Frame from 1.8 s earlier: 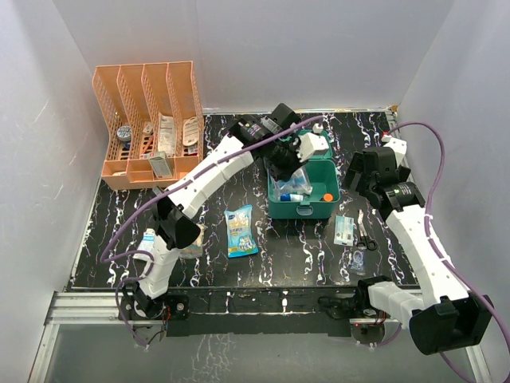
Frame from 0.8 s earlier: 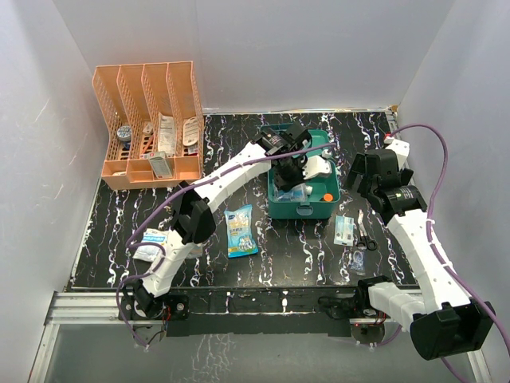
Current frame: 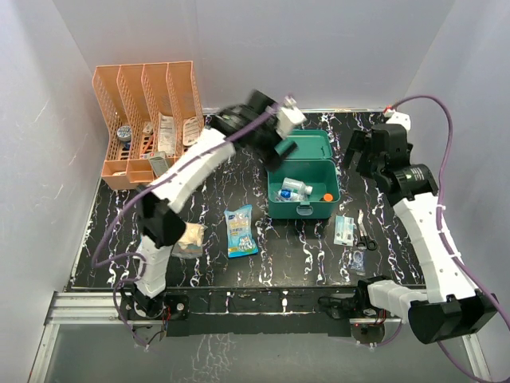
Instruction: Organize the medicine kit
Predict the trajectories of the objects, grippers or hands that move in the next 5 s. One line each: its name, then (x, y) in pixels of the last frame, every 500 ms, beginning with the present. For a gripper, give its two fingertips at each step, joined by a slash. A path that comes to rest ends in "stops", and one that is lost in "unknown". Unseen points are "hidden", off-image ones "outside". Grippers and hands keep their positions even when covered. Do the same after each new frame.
green medicine box: (301, 177) (301, 177) (301, 177) (293, 180) (288, 183) stops
clear plastic bag: (288, 195) hidden hidden hidden hidden (281, 207) hidden hidden hidden hidden (281, 207)
blue cotton swab packet: (241, 231) (241, 231) (241, 231) (241, 231) (241, 231) (241, 231) (241, 231) (241, 231) (238, 232) (259, 199) (284, 177)
white plastic bottle: (296, 187) hidden hidden (285, 194) hidden hidden (285, 194) stops
small blue and white bottle: (291, 195) hidden hidden hidden hidden (282, 205) hidden hidden hidden hidden (282, 205)
robot's left gripper: (263, 145)/(279, 166) (152, 123)/(181, 128) (143, 148)/(170, 144) (146, 152)/(172, 148) (148, 153)/(173, 149) (148, 153)/(174, 149) (149, 156)/(174, 152) stops
robot's right gripper: (346, 158)/(380, 168) (249, 161)/(283, 156) (246, 213)/(274, 200) (239, 220)/(267, 210) (240, 212)/(269, 206) (223, 190)/(256, 185) (229, 217)/(259, 208) (228, 229)/(256, 220) (238, 229)/(241, 228) (230, 189)/(234, 188) (286, 166)/(291, 165)

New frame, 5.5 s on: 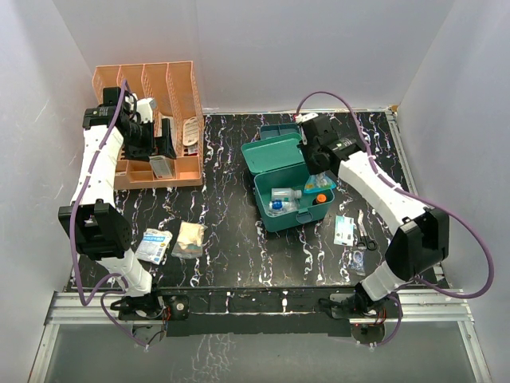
blue cotton swab packet: (318, 178) (312, 185) (311, 190) (307, 193) stops
bag of beige gloves: (189, 240) (189, 240) (189, 240) (189, 240) (189, 240) (189, 240) (189, 240) (189, 240) (190, 240) (193, 228) (227, 204)
robot's left gripper: (149, 160)/(175, 157) (147, 159)/(174, 157) (147, 160)/(174, 158) (146, 161)/(173, 159) (146, 161)/(173, 159) (147, 161)/(174, 160) (165, 211)/(189, 215) (176, 221)/(193, 222) (187, 230)/(199, 230) (194, 222)/(195, 222) (220, 146)/(221, 146)
robot's right gripper: (312, 169)/(316, 167) (305, 180)/(308, 178) (306, 186)/(309, 185) (304, 189)/(307, 187) (302, 197)/(311, 194) (302, 167)/(318, 160) (305, 162)/(326, 156) (304, 163)/(329, 156) (307, 164)/(333, 157) (309, 168)/(335, 161) (314, 168)/(346, 163)

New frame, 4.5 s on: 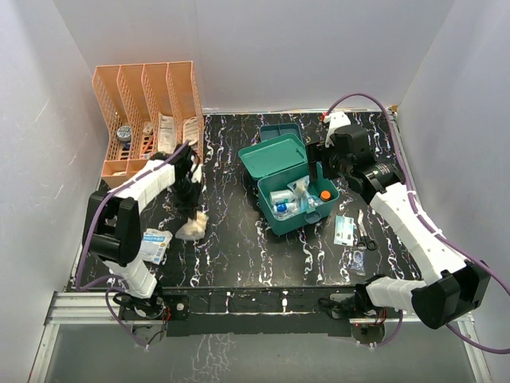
bag of beige gloves: (193, 227) (229, 202) (265, 177) (292, 174) (294, 197) (287, 201) stops
robot's left gripper: (195, 219)/(196, 219) (223, 146)/(224, 146) (278, 158)/(279, 158) (289, 162)/(290, 161) (286, 194)/(287, 194) (274, 196)/(285, 191) (253, 169)/(269, 165) (172, 161)/(194, 162) (152, 200)/(175, 207) (143, 228)/(163, 236) (151, 241)/(158, 245)
robot's right gripper: (309, 168)/(335, 161) (314, 168)/(347, 163) (324, 164)/(357, 163) (341, 162)/(375, 165) (342, 167)/(375, 169) (342, 166)/(375, 169) (339, 167)/(373, 170) (318, 156)/(350, 156) (320, 159)/(352, 159) stops

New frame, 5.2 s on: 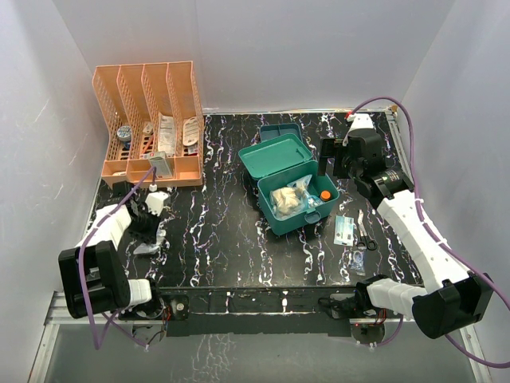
white and blue gauze packet: (150, 243) (158, 173) (258, 177) (295, 182) (294, 185) (280, 194) (277, 192) (278, 196) (278, 203) (271, 203) (267, 202)
robot's left gripper: (153, 241)/(154, 242) (162, 171)/(164, 171) (269, 176)/(271, 176) (298, 179)/(300, 178) (294, 180)/(296, 179) (280, 191)/(282, 190) (275, 191)/(277, 189) (274, 194)/(279, 191) (276, 192)/(284, 189) (266, 164)/(274, 162) (246, 187)/(252, 186)
robot's right gripper: (319, 163)/(352, 163) (318, 165)/(350, 166) (341, 163)/(372, 171) (348, 164)/(380, 173) (346, 165)/(377, 174) (348, 163)/(379, 173) (348, 164)/(379, 174) (347, 164)/(377, 175) (346, 166)/(377, 176) (327, 181)/(356, 181) (316, 187)/(336, 183)

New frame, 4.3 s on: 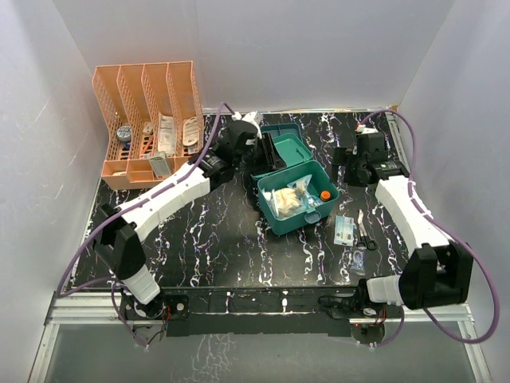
green medicine box: (288, 185) (286, 185) (285, 185) (280, 187) (263, 197) (255, 192) (243, 190) (239, 190) stops
blue cotton swab packet: (304, 194) (301, 194) (298, 195) (292, 198) (275, 207) (266, 204) (255, 202) (252, 202) stops
bag of beige gloves: (286, 202) (282, 201) (278, 201) (271, 203) (254, 215) (245, 207) (234, 204) (230, 205) stops
white and blue gauze packet: (273, 203) (269, 203) (265, 202) (258, 204) (240, 216) (231, 206) (220, 203) (216, 203) stops
orange-capped bottle: (324, 195) (320, 198) (316, 201) (310, 206) (293, 216) (282, 214) (269, 212) (265, 212) stops
robot's left gripper: (276, 167)/(285, 164) (249, 181)/(256, 180) (246, 187)/(252, 186) (240, 182)/(245, 181) (229, 169)/(234, 168) (228, 168)/(233, 167) (228, 168)/(233, 167) (227, 168)/(231, 167) (215, 165)/(244, 167) (211, 142)/(241, 149) (209, 144)/(238, 152)
robot's right gripper: (333, 177)/(363, 181) (315, 185)/(340, 181) (322, 186)/(324, 185) (314, 195)/(316, 194) (297, 205)/(299, 205) (289, 203)/(291, 203) (274, 202)/(276, 202) (263, 205)/(277, 206) (272, 158)/(300, 162) (298, 150)/(324, 151) (298, 151)/(317, 151)

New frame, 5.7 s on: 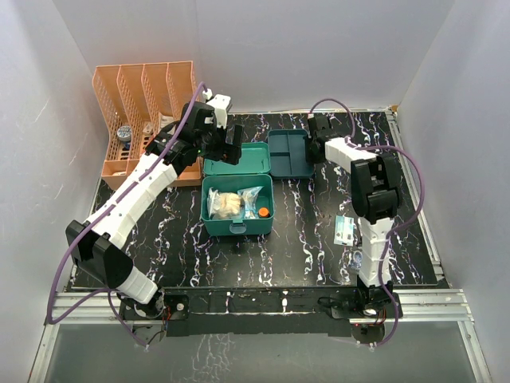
dark teal divided tray: (290, 154) (298, 173) (306, 191) stops
small pale blue sachet: (344, 231) (344, 231) (344, 231) (344, 231) (344, 231) (344, 231) (344, 231) (345, 233) (333, 217) (309, 184) (295, 171)
robot's right gripper: (311, 162)/(313, 162) (323, 185)/(325, 185) (326, 200)/(334, 200) (331, 166)/(355, 167) (331, 201)/(354, 205) (331, 221)/(352, 225) (330, 226)/(349, 230) (337, 228)/(340, 229) (342, 211)/(344, 211) (320, 168)/(322, 168) (291, 166)/(293, 166)

